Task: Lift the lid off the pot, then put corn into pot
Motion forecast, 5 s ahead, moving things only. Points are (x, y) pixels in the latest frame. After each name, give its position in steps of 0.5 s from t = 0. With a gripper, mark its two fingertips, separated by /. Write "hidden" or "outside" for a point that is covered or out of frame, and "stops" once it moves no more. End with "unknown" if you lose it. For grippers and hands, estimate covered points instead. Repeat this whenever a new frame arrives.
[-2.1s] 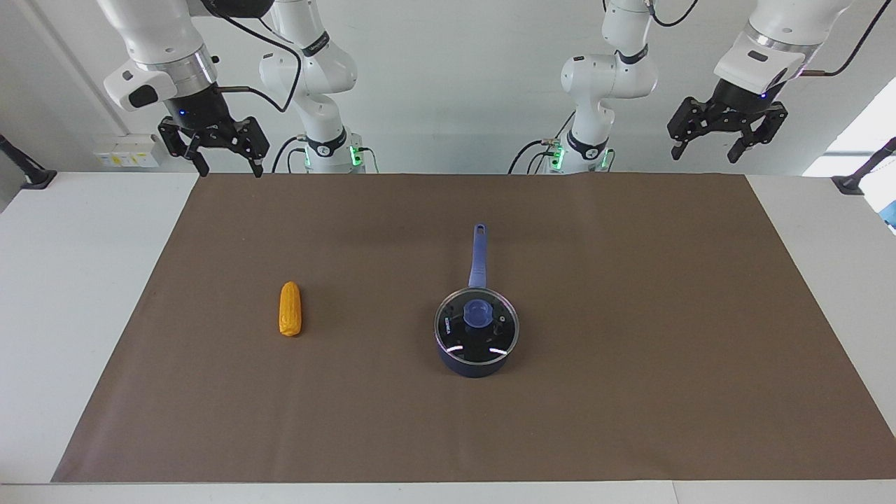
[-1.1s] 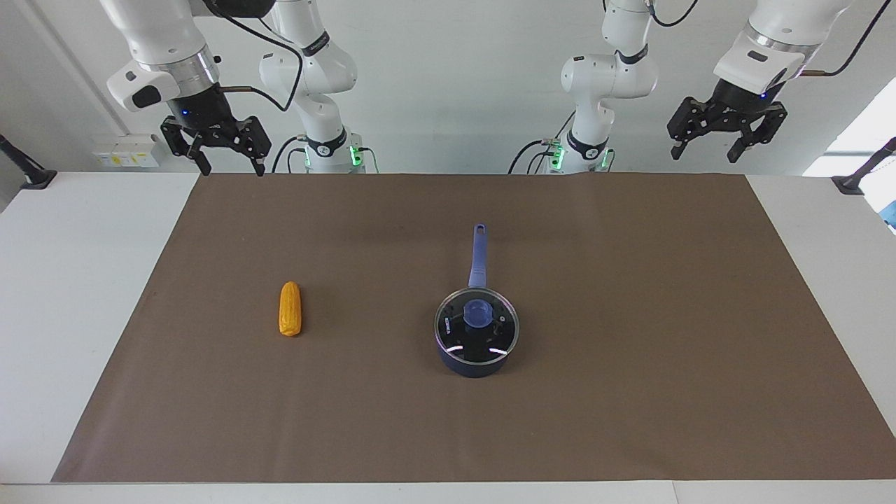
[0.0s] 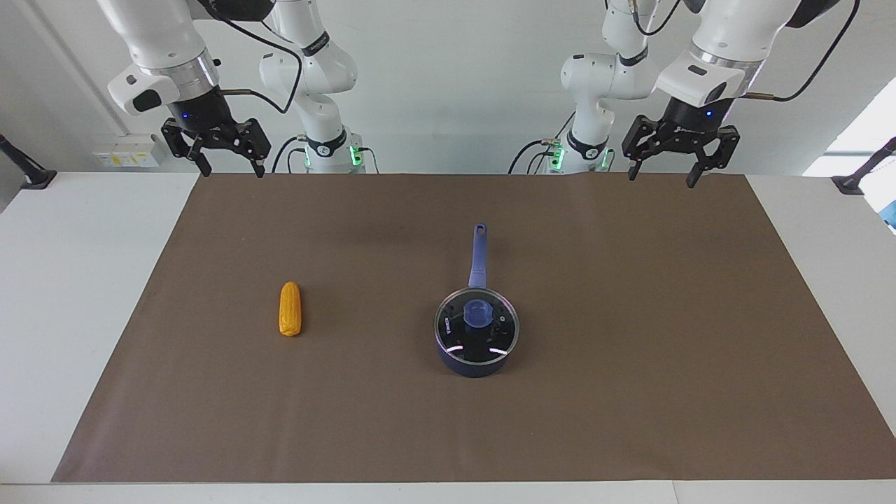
glass lid with blue knob: (477, 325) (477, 325) (477, 325) (477, 325) (477, 325) (477, 325) (477, 325) (477, 325) (480, 328) (480, 327) (522, 324)
left gripper: (207, 175)/(260, 176) (206, 195)/(259, 197) (207, 201)/(261, 202) (238, 302)/(288, 299) (264, 330)/(311, 323) (263, 327)/(309, 320) (265, 321)/(309, 312) (261, 319)/(303, 311) (271, 319)/(299, 315) (269, 315)/(293, 315) (272, 293)/(297, 297)
right gripper: (631, 179)/(690, 186) (585, 209)/(643, 217) (571, 215)/(628, 224) (489, 263)/(540, 267) (459, 289)/(508, 293) (454, 294)/(501, 298) (456, 310)/(501, 315) (462, 311)/(499, 314) (465, 313)/(500, 316) (465, 309)/(500, 312) (506, 306)/(542, 309)

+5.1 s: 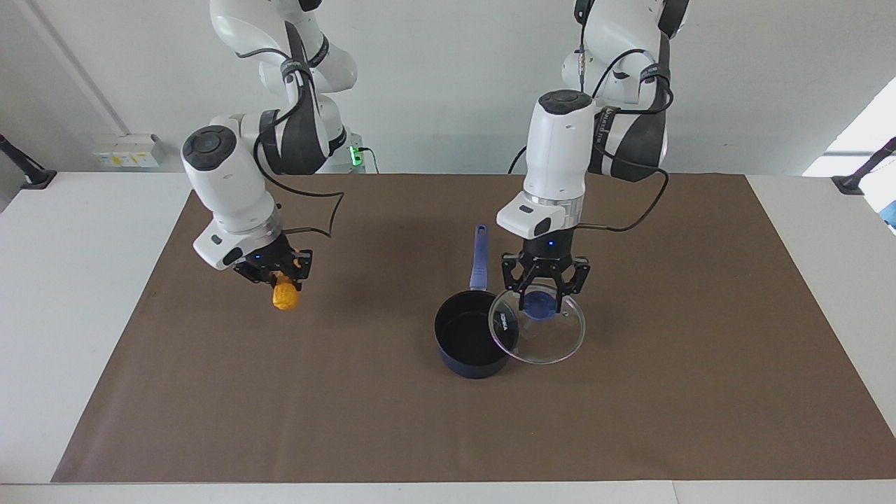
yellow corn cob: (286, 287) (359, 281) (402, 294) (465, 319) (472, 323) (474, 325) (475, 328) (476, 334) stops
glass lid with blue knob: (538, 323) (585, 325) (625, 330) (664, 331) (671, 335) (673, 335) (670, 335) stops
left gripper: (274, 286)/(300, 290) (348, 278)/(372, 285) (392, 290)/(416, 297) (454, 313)/(478, 318) (461, 318)/(484, 323) (464, 321)/(486, 325) (464, 323)/(487, 327) (457, 327)/(492, 327) (434, 320)/(485, 317) (372, 288)/(426, 287) (289, 239)/(344, 238)
right gripper: (522, 305)/(559, 308) (574, 310)/(610, 313) (616, 317)/(650, 321) (659, 322)/(691, 326) (667, 326)/(696, 329) (669, 326)/(697, 329) (662, 326)/(698, 328) (659, 319)/(706, 322) (673, 280)/(726, 284) (684, 203)/(743, 207) (686, 153)/(746, 158)

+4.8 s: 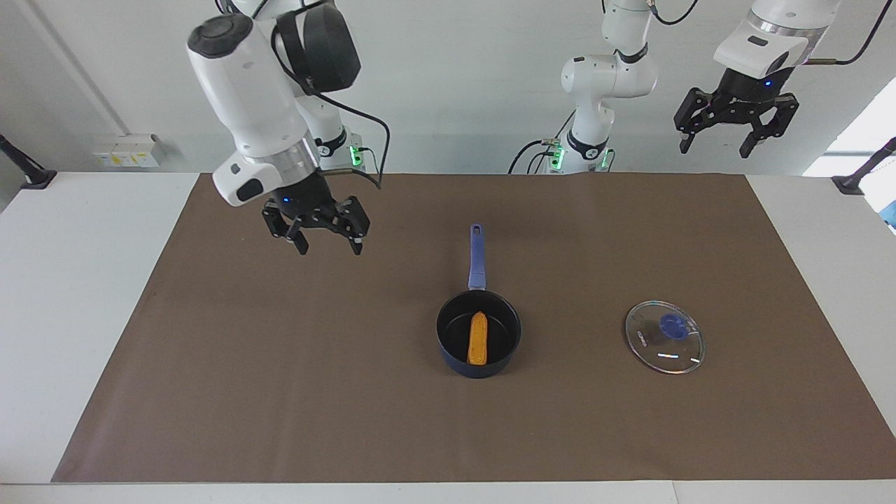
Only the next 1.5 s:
left gripper: (302, 253)/(357, 253) (257, 207)/(313, 204) (252, 191)/(308, 188) (217, 150)/(273, 148)

